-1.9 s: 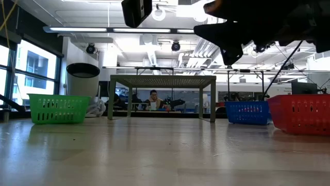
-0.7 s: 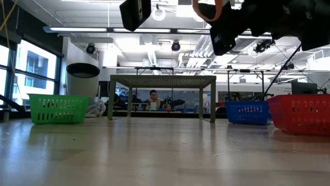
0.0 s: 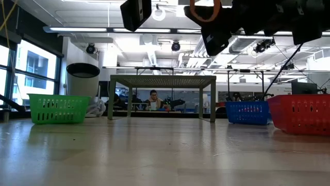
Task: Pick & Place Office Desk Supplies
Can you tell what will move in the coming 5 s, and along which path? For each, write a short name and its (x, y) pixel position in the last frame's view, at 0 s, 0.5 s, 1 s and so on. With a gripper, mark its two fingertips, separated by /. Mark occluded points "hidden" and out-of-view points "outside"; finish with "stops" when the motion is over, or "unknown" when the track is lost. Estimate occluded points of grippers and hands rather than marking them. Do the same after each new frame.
orange-handled scissors: (205, 5) (207, 5) (208, 7) (209, 10) (226, 16) (243, 22) (282, 30) (311, 56) (318, 94) hidden hidden
robot's left gripper: outside outside outside outside outside (188, 0)/outside (182, 11)/outside (178, 17)/outside (177, 20)/outside (174, 24)/outside (177, 27)/(185, 4)
robot's right gripper: outside/(187, 12) (197, 3)/(184, 22) (193, 20)/(193, 21) (195, 26)/(194, 26) (199, 46)/(199, 46) (224, 31)/(224, 31) (272, 20)/(272, 20) (298, 69)/(298, 69) (318, 97)/(318, 97) (320, 105)/(317, 105) (329, 94)/(316, 96)

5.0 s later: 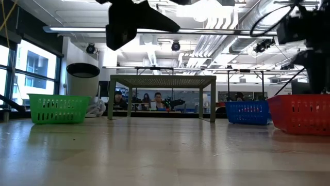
robot's left gripper: (177, 27)/(185, 4) (183, 7)/outside (134, 5)/outside (114, 10)/(115, 8) (91, 32)/(91, 32) (91, 45)/(91, 45) (82, 37)/(82, 37) (74, 40)/(74, 40) (63, 34)/(63, 34) (69, 41)/(69, 41) (70, 43)/(70, 43)
robot's right gripper: (329, 94)/(316, 96) (298, 48)/(288, 56) (293, 11)/(280, 20) outside outside outside (287, 1)/(287, 1) (278, 22)/(278, 22) (270, 36)/(270, 37) (269, 39)/(269, 39) (268, 41)/(268, 41)

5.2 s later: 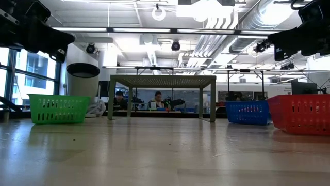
robot's left gripper: (71, 42)/(71, 42) (71, 42)/(71, 42) (74, 22)/(74, 22) (73, 19)/(73, 19) (73, 19)/(73, 19) (73, 19)/(73, 19) (73, 19)/(73, 19) (72, 7)/(72, 7) (80, 7)/(80, 7) (98, 33)/(98, 33) (103, 36)/(103, 36)
robot's right gripper: (268, 41)/(268, 41) (268, 42)/(268, 42) (268, 42)/(268, 42) (268, 42)/(268, 42) (268, 42)/(268, 42) (268, 42)/(268, 42) (268, 42)/(268, 42) (268, 41)/(268, 41) outside (249, 37)/(249, 38) (245, 86)/(247, 87)

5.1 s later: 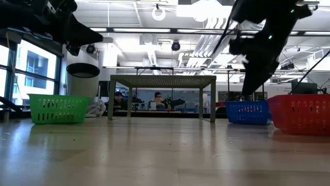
blue plastic basket: (249, 112) (249, 112) (256, 107) (243, 55) (193, 48) (191, 64) (189, 67) stops
robot's left gripper: (103, 37)/(103, 37) (100, 38)/(99, 37) (100, 49)/(98, 45) (99, 48)/(96, 44) (98, 48)/(95, 44) (99, 48)/(95, 44) (99, 48)/(95, 44) (101, 48)/(100, 45) (88, 68)/(84, 67) (75, 86)/(73, 85) (69, 90)/(68, 88)
robot's right gripper: (243, 94)/(246, 94) (241, 115)/(245, 113) (254, 112)/(254, 112) (242, 59)/(242, 59) (193, 47)/(193, 47) (191, 64)/(191, 64) (185, 59)/(186, 59) (189, 12)/(190, 11) outside (195, 8)/(189, 16) (192, 34)/(184, 40)

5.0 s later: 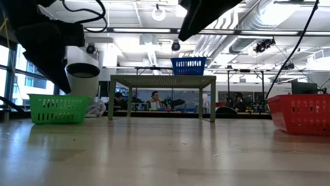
green plastic basket: (59, 108) (59, 108) (59, 108) (59, 100) (84, 34) (120, 41) (134, 53) (136, 66) (138, 66) stops
robot's left gripper: (69, 90)/(68, 88) (69, 92)/(70, 90) (61, 110)/(61, 111) (59, 104)/(59, 104) (68, 35)/(68, 35) (114, 41)/(114, 41) (130, 54)/(130, 54) (135, 70)/(135, 70) (139, 67)/(139, 67) (139, 66)/(139, 67) (144, 50)/(143, 53)
robot's right gripper: (192, 34)/(184, 40) (202, 23)/(189, 34) (196, 10)/(183, 24) (209, 13)/(194, 28) (226, 9)/(206, 26) (229, 18)/(209, 35) (235, 24)/(214, 40) (241, 22)/(218, 39) (245, 30)/(221, 47) (246, 30)/(222, 47) (241, 32)/(219, 48)

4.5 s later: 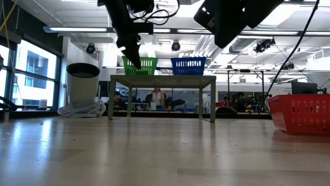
red plastic basket: (306, 114) (306, 114) (306, 114) (306, 114) (306, 114) (306, 114) (306, 114) (306, 114) (303, 114) (300, 94) (265, 66)
robot's left gripper: (139, 66)/(139, 67) (144, 50)/(143, 53) (120, 2)/outside (90, 1)/outside (85, 30)/(79, 25) (86, 32)/(81, 27) (89, 30)/(84, 24) (102, 28)/(98, 22) (103, 28)/(99, 23) (102, 28)/(99, 22) (87, 18)/(81, 10)
robot's right gripper: (246, 30)/(222, 47) (241, 32)/(219, 48) (255, 22)/(230, 42) outside outside outside outside outside outside outside (285, 49)/(285, 49)

